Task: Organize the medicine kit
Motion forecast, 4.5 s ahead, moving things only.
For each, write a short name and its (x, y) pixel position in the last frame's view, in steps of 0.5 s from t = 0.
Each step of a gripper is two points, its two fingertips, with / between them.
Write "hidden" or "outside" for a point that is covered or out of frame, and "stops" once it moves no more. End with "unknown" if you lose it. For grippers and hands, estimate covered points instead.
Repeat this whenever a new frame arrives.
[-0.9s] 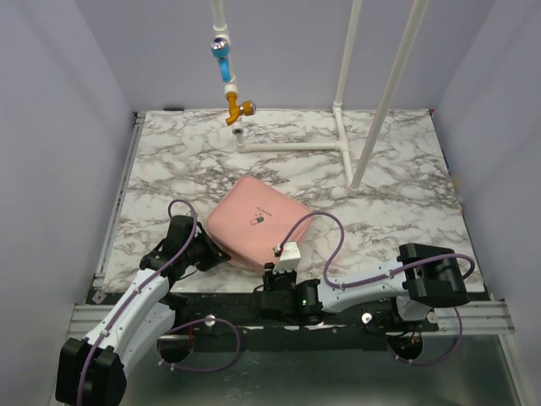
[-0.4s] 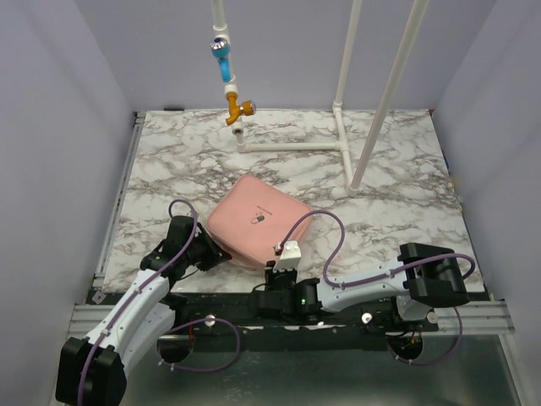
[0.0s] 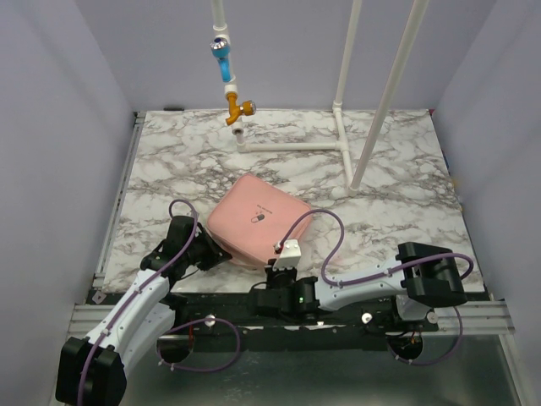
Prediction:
robot's left gripper: (230, 255)/(230, 255) (230, 255)/(230, 255) (233, 258)/(233, 258) (233, 258)/(233, 258) (234, 258)/(234, 258) (234, 254)/(234, 254) (234, 257)/(234, 257) (237, 251)/(237, 251) (225, 231)/(242, 224) (202, 229)/(227, 227)
robot's right gripper: (269, 269)/(272, 269) (276, 267)/(276, 267) (291, 265)/(291, 265) (301, 248)/(301, 248) (314, 225)/(314, 225) (314, 208)/(314, 208) (318, 209)/(327, 208) (319, 211)/(339, 211) (320, 217)/(348, 218) (330, 215)/(356, 219)

